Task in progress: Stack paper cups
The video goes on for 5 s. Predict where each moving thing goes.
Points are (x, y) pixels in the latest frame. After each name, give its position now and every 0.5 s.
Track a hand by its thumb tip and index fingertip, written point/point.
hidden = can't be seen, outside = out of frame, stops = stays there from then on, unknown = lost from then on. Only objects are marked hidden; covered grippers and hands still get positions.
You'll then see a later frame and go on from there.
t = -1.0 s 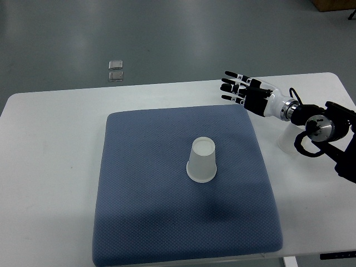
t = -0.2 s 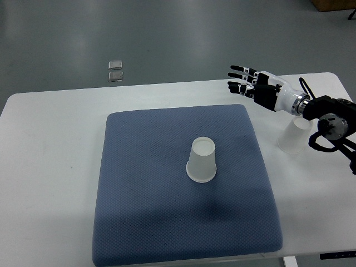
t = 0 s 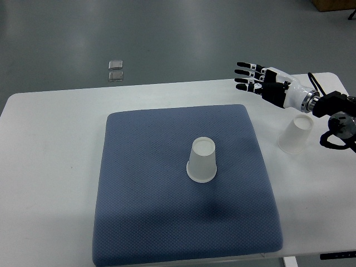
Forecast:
white paper cup: (295, 135) (295, 135) (295, 135) (295, 135) (295, 134) (294, 132) (280, 122) (244, 114) (218, 125) (212, 133) (204, 150)
five-fingered robot hand: (255, 87)/(237, 63) (273, 92)/(248, 65) (268, 107)/(259, 73) (289, 128)/(273, 95) (301, 143)/(282, 115) (301, 140)/(286, 120) (287, 129)/(272, 111) (254, 121)/(233, 103) (229, 133)/(205, 116) (224, 138)/(199, 120) (222, 147)/(188, 119)

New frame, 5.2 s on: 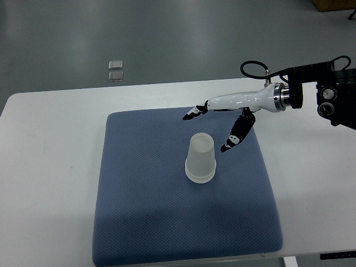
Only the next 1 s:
five-fingered robot hand: (221, 150)/(183, 118) (237, 119)/(206, 89) (250, 93)/(224, 66)

